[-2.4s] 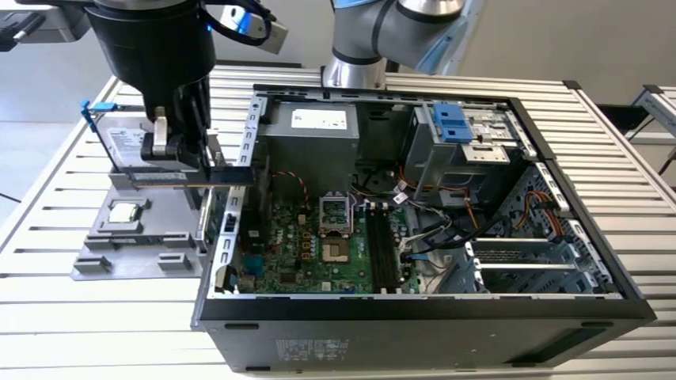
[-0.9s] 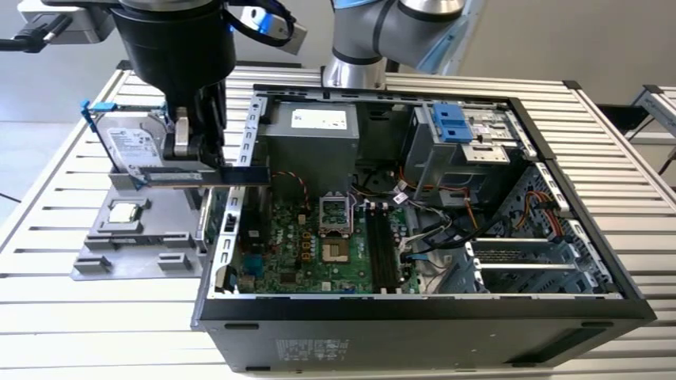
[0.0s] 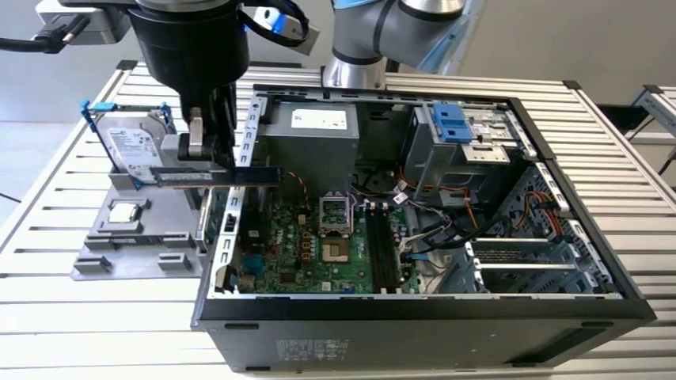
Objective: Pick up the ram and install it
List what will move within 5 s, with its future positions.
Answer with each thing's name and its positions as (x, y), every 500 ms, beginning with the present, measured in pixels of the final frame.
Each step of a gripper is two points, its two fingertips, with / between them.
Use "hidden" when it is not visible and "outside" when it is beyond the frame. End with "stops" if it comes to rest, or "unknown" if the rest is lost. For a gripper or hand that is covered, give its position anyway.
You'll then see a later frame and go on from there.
RAM stick: (215, 177) (221, 177) (226, 177) (230, 177) (235, 177) (239, 177) (244, 177) (248, 177) (251, 178) (255, 178) (258, 178)
gripper: (228, 177)/(228, 177) (232, 177)/(232, 177) (237, 177)/(237, 177) (241, 177)/(241, 177) (246, 177)/(246, 177) (249, 177)/(249, 177) (254, 177)/(254, 177) (258, 177)/(258, 177) (262, 177)/(262, 177) (265, 177)/(265, 177) (268, 177)/(268, 177)

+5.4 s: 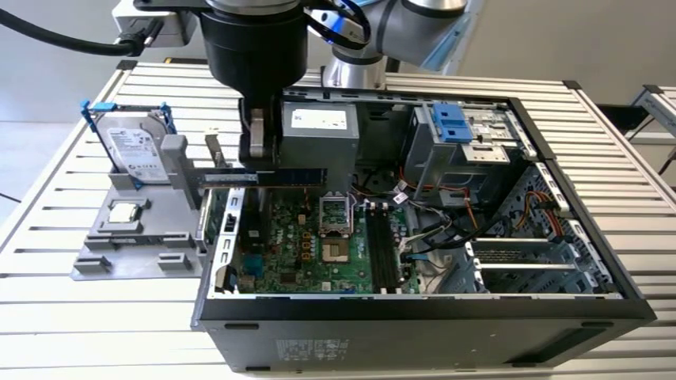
RAM stick: (261, 178) (265, 178) (269, 178) (274, 178) (278, 178) (282, 178) (287, 178) (294, 178) (300, 178) (306, 178) (311, 178)
gripper: (271, 178)/(271, 178) (273, 178)/(273, 178) (277, 178)/(277, 178) (283, 178)/(283, 178) (286, 178)/(286, 178) (291, 178)/(291, 178) (296, 178)/(296, 178) (302, 178)/(302, 178) (309, 178)/(309, 178) (316, 178)/(316, 178) (321, 178)/(321, 178)

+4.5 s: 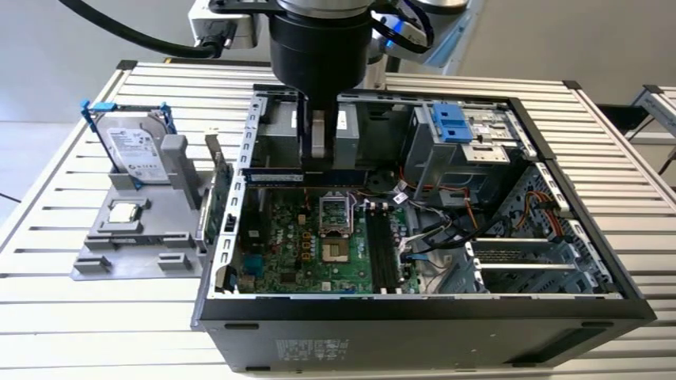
RAM stick: (306, 178) (311, 178) (316, 178) (320, 177) (326, 177) (333, 177) (339, 177) (347, 177) (355, 177) (363, 177) (371, 177)
gripper: (316, 178)/(316, 178) (321, 178)/(321, 178) (326, 178)/(326, 178) (330, 178)/(330, 178) (335, 178)/(335, 178) (342, 178)/(342, 178) (350, 179)/(350, 179) (358, 179)/(358, 179) (366, 179)/(366, 179) (373, 179)/(373, 179) (380, 179)/(380, 179)

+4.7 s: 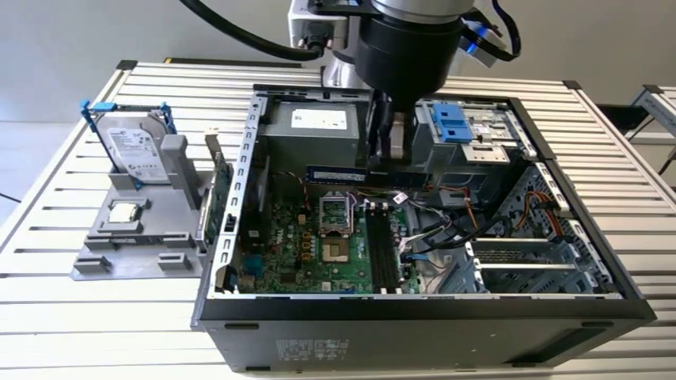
RAM stick: (367, 177) (374, 177) (381, 177) (389, 177) (396, 177) (401, 178) stops
gripper: (376, 179)/(376, 179) (383, 179)/(383, 179) (390, 179)/(390, 179) (397, 179)/(397, 179) (403, 179)/(403, 179) stops

